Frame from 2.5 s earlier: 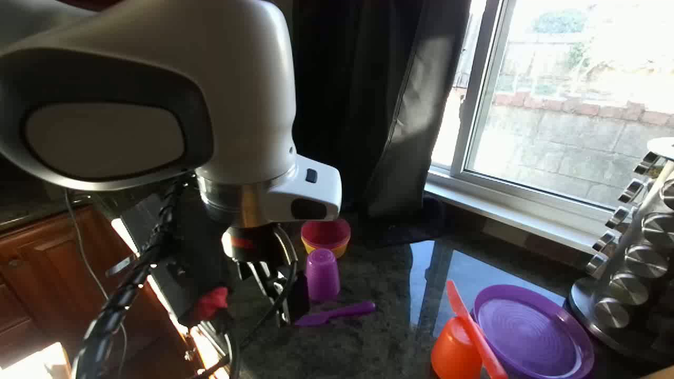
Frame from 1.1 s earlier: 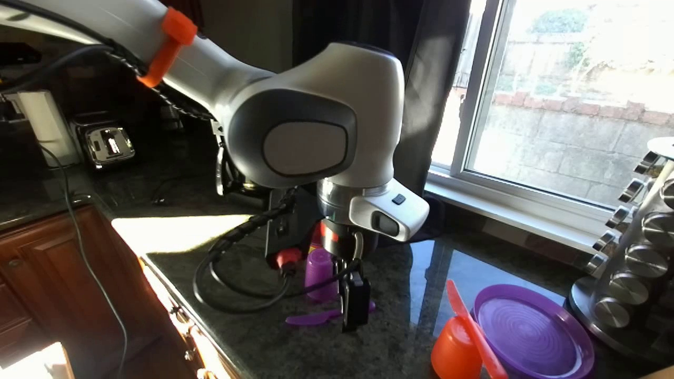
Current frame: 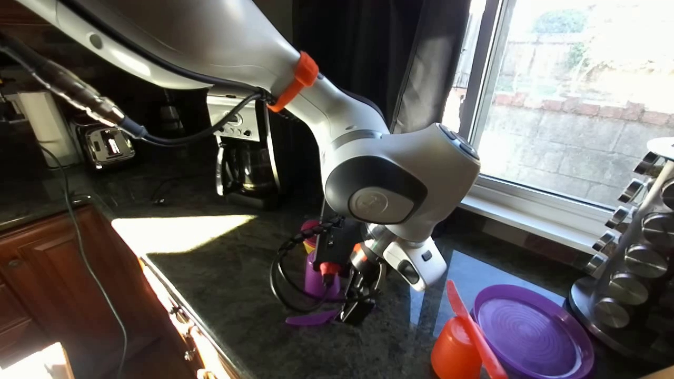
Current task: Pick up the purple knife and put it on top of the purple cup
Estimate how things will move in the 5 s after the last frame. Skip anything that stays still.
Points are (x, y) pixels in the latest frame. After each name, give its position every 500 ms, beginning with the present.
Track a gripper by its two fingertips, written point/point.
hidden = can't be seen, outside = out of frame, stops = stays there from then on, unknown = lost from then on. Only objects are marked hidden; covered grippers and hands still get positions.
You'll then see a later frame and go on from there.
purple plastic knife: (331, 314) (331, 314) (331, 314) (331, 314) (331, 314) (332, 312) (330, 308) (320, 292) (317, 273) (313, 262) (314, 257)
gripper: (340, 321)/(342, 280) (345, 321)/(346, 282) (351, 318)/(349, 287) (356, 327)/(353, 287) (356, 326)/(353, 302) (356, 319)/(355, 309) (356, 313)/(354, 303) (349, 300)/(347, 290) (344, 279)/(344, 269) (336, 270)/(337, 261) (335, 265)/(336, 258)

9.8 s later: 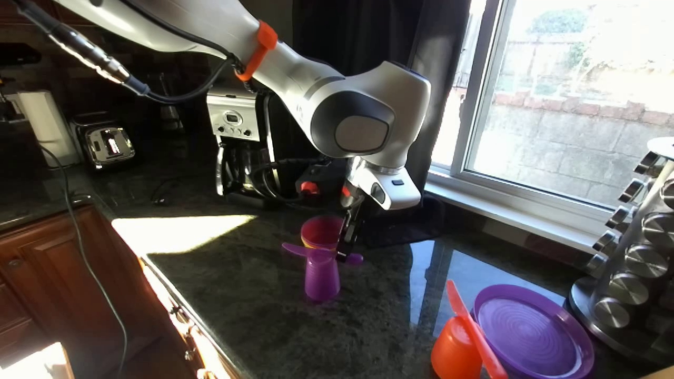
purple plastic knife: (322, 254) (322, 254) (322, 254) (327, 256) (319, 292) (313, 313) (313, 313) (313, 313) (312, 313) (311, 317) (311, 320)
gripper: (341, 262)/(344, 255) (341, 262)/(344, 255) (341, 263)/(343, 256) (341, 262)/(343, 255) (339, 265)/(343, 250) (339, 272)/(346, 243) (343, 299)/(346, 266) (339, 316)/(341, 282) (336, 324)/(337, 291) (335, 317)/(336, 302) (337, 323)/(336, 294)

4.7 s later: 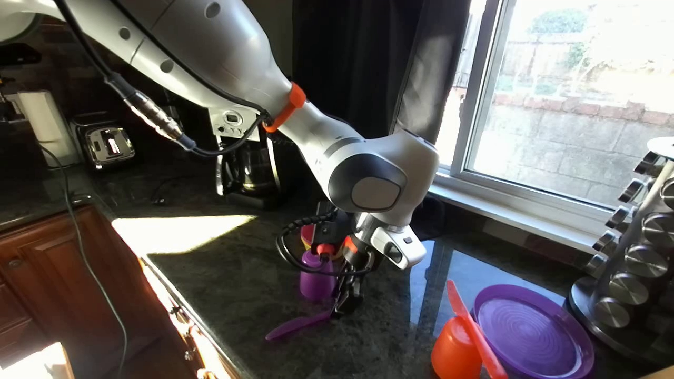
purple plastic knife: (311, 320) (311, 320) (311, 320) (313, 316) (315, 313) (316, 292) (318, 270) (319, 251) stops
gripper: (336, 319)/(336, 300) (339, 324)/(337, 290) (338, 323)/(337, 303) (345, 320)/(344, 311) (345, 321)/(344, 311) (345, 281)/(346, 271) (338, 263)/(341, 255) (341, 262)/(345, 255) (338, 268)/(342, 261) stops

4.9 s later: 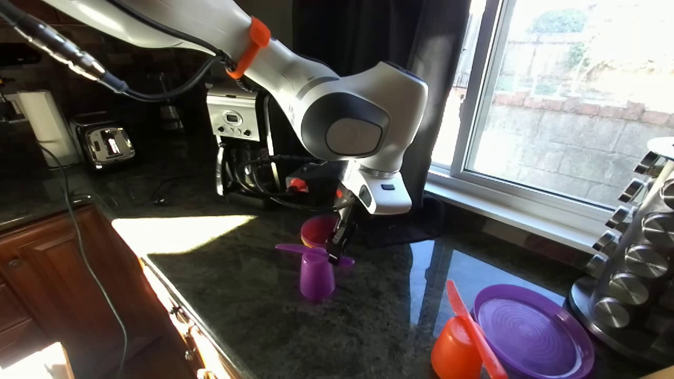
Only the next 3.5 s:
gripper: (334, 265)/(338, 258) (333, 265)/(337, 258) (331, 267)/(337, 256) (327, 270)/(342, 245) (326, 252)/(339, 222) (304, 241)/(303, 203) (285, 245)/(265, 206) (283, 243)/(254, 207)

